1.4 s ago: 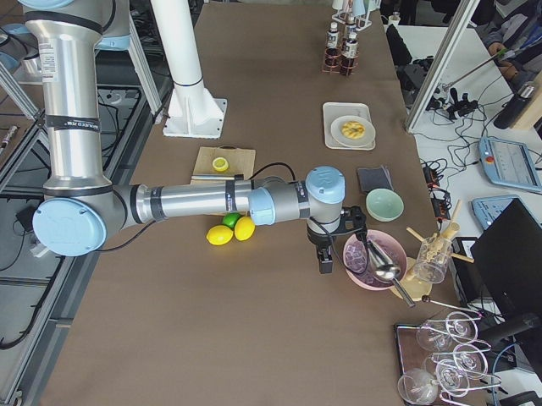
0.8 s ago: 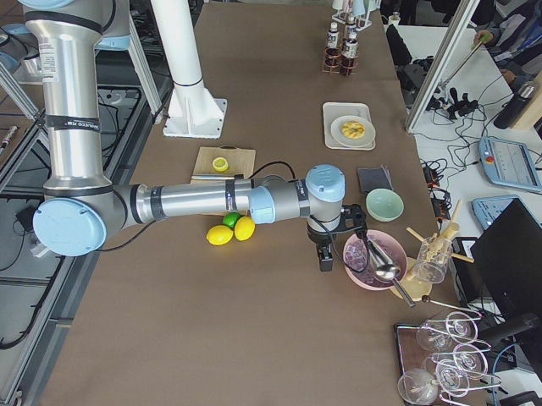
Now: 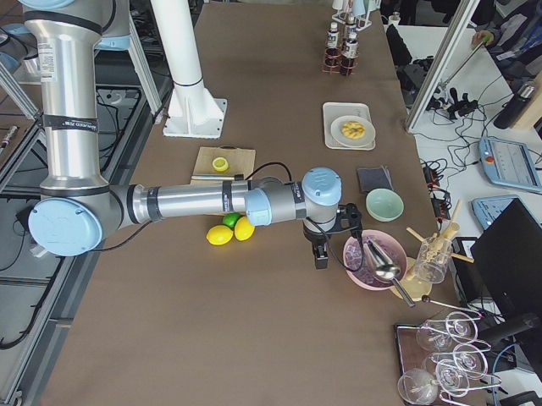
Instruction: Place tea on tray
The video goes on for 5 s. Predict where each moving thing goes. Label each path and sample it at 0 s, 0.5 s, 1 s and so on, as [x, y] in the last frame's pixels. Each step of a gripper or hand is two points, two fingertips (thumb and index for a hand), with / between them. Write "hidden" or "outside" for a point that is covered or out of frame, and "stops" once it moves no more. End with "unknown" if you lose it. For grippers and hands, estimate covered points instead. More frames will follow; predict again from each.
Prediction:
tea bottle with white cap: [332, 46] [332, 46] [332, 46] [332, 46] [332, 46] [332, 45] [332, 42] [331, 40] [316, 50] [301, 60] [288, 71]
left gripper: [322, 269]/[321, 263] [320, 262]/[319, 256] [317, 254]/[316, 249] [315, 248]/[314, 243] [315, 247]/[314, 242] [315, 246]/[314, 241] [316, 244]/[314, 239] [316, 242]/[314, 237] stops
right gripper: outside outside outside [329, 17]/[331, 13] [330, 22]/[333, 18] [331, 25]/[334, 21] [332, 23]/[334, 19] [330, 23]/[332, 19] [316, 32]/[318, 29] [303, 42]/[304, 38] [290, 53]/[291, 50]
human hand: [485, 39]/[475, 42] [486, 37]/[475, 40] [486, 35]/[476, 37] [486, 33]/[476, 34] [487, 31]/[477, 32] [488, 30]/[479, 30] [491, 28]/[484, 28] [496, 26]/[489, 26] [505, 25]/[498, 26] [514, 24]/[507, 25] [521, 23]/[514, 25]

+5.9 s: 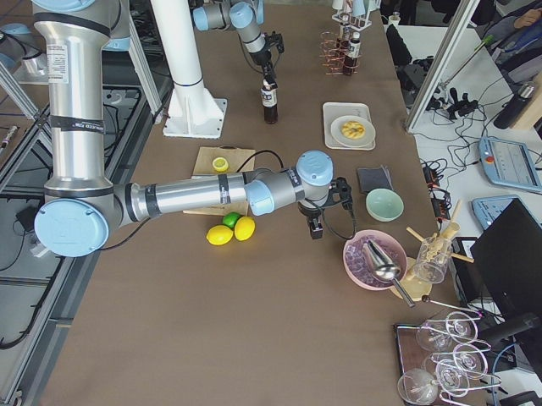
tea bottle with white cap: [270, 102] [270, 102] [270, 102] [270, 102] [270, 102] [270, 102] [270, 102] [270, 102] [272, 101] [282, 97] [305, 92]
reacher stick with green handle: [466, 63] [466, 63] [466, 63] [466, 63] [466, 63] [468, 66] [472, 70] stops
left gripper: [317, 239]/[316, 233] [323, 228]/[322, 223] [327, 213]/[325, 208] [314, 168]/[314, 163] [302, 123]/[302, 117] [290, 105]/[291, 99] [279, 94]/[279, 88] [272, 87]/[272, 81] [273, 85]/[273, 81] [282, 81]/[282, 77] [307, 76]/[307, 72]
right gripper: [269, 85]/[271, 80] [278, 82]/[280, 78] [287, 77]/[289, 73] [299, 57]/[300, 53] [310, 37]/[312, 33] [313, 30]/[315, 26] [314, 27]/[316, 23] [315, 25]/[317, 21] [315, 24]/[317, 21] [316, 23]/[318, 20] outside
human hand: [521, 23]/[514, 25] [521, 23]/[514, 25] [521, 23]/[514, 24] [523, 22]/[517, 23] [525, 21]/[519, 21] [512, 25]/[505, 26] [496, 31]/[488, 31] [485, 38]/[477, 37] [483, 45]/[474, 43] stops

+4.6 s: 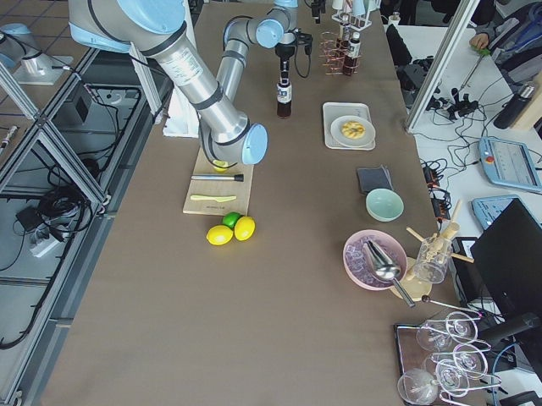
tea bottle with white cap: [284, 96] [311, 90] [339, 85] [346, 90] [349, 94] stops
reacher stick with green handle: [471, 74] [471, 74] [471, 74] [471, 74] [470, 72] [469, 69] [467, 65] [465, 63] stops
left gripper: [285, 80]/[285, 76] [313, 75]/[313, 71] [342, 69]/[342, 65] [348, 74]/[348, 70] [352, 86]/[352, 81] [358, 109]/[357, 103] [363, 132]/[363, 126] [360, 169]/[358, 163] [342, 226]/[340, 221] [329, 267]/[325, 263] [325, 272]/[320, 267]
human hand: [480, 47]/[472, 47] [480, 47]/[472, 47] [480, 47]/[472, 47] [480, 47]/[472, 47] [481, 46]/[472, 46] [482, 44]/[474, 45] [484, 41]/[476, 44] stops

